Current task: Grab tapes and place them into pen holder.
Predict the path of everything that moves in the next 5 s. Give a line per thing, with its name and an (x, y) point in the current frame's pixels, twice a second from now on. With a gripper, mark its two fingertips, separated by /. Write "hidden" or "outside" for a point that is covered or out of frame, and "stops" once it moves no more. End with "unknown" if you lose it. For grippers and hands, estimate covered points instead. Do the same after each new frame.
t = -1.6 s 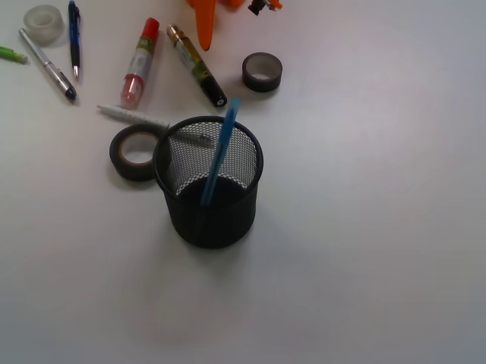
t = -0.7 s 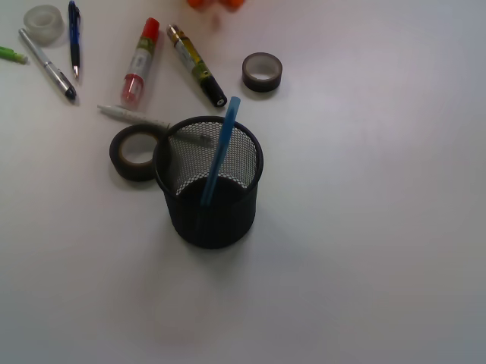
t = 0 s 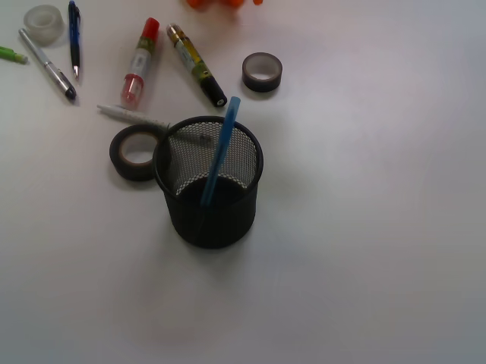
small black tape roll: (262, 72) (262, 72) (262, 72) (270, 63) (283, 48) (291, 9) (233, 76) (205, 133) (204, 160) (207, 207) (207, 207)
light blue pen: (217, 165) (217, 165) (217, 165) (217, 165) (217, 165) (217, 165) (217, 165) (218, 165) (224, 168) (239, 179) (227, 172)
orange gripper: (257, 4)/(270, 0) (252, 43)/(268, 28) (246, 82)/(266, 56) (254, 86)/(270, 62) (270, 68)/(278, 54) outside (196, 133)/(203, 118) (187, 143)/(202, 127) (176, 156)/(204, 142) (173, 154)/(206, 140) (139, 149)/(178, 135)

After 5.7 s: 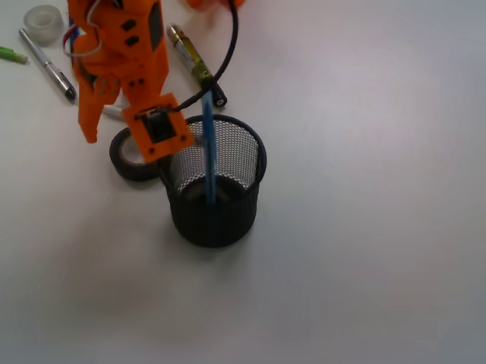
large black tape roll: (138, 152) (138, 152) (138, 152) (138, 151) (132, 147) (107, 144) (109, 145) (135, 150) (185, 151) (225, 144) (220, 170)
light blue pen: (210, 162) (215, 164) (215, 164) (215, 164) (215, 164) (215, 164) (226, 166) (233, 172) (208, 175) (207, 169) (207, 167)
orange gripper: (91, 142)/(139, 127) (74, 126)/(126, 114) (58, 130)/(101, 124) (90, 150)/(131, 141) (101, 153)/(136, 143) (75, 150)/(99, 140) (76, 152)/(96, 141) (101, 156)/(124, 147) (159, 161)/(177, 149) (199, 161)/(215, 146) (191, 171)/(233, 152)

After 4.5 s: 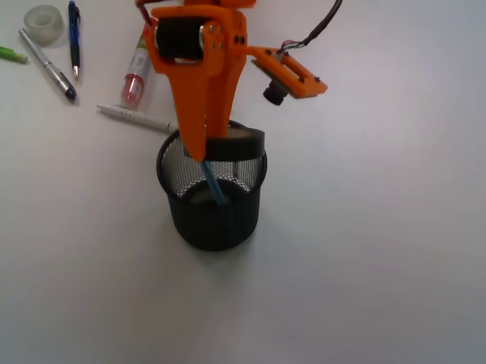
large black tape roll: (225, 144) (220, 170) (218, 180) (219, 179) (219, 179) (218, 179) (218, 179) (218, 179) (218, 179) (217, 188) (215, 201)
light blue pen: (207, 169) (207, 167) (206, 167) (207, 167) (207, 167) (207, 167) (207, 167) (207, 167) (207, 167) (204, 149) (211, 131)
orange gripper: (199, 161)/(215, 146) (191, 171)/(233, 152) (152, 105)/(214, 105) (52, 53)/(79, 45) (24, 41)/(2, 17) (46, 32)/(5, 8) outside (44, 22)/(8, 0) (42, 26)/(13, 9) (41, 29)/(20, 19) (41, 30)/(25, 24)

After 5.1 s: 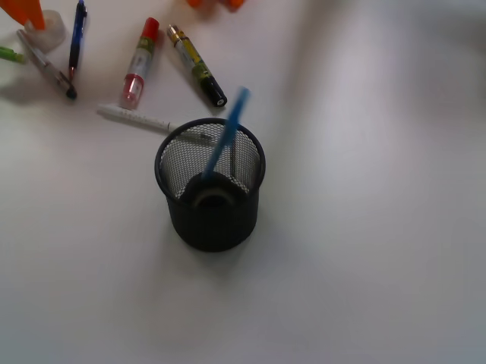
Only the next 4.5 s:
clear tape roll: (45, 30) (99, 17) (152, 4) (179, 86) (183, 141) (195, 147) (216, 201) (219, 209) stops
light blue pen: (225, 138) (228, 139) (230, 141) (231, 141) (231, 141) (231, 141) (237, 146) stops
orange gripper: (40, 30)/(24, 24) (88, 17)/(87, 13) (136, 5)/(150, 2) (163, 100)/(178, 84) (168, 159)/(182, 140) (161, 174)/(189, 143) (165, 148)/(198, 121) outside outside (198, 60)/(203, 58)

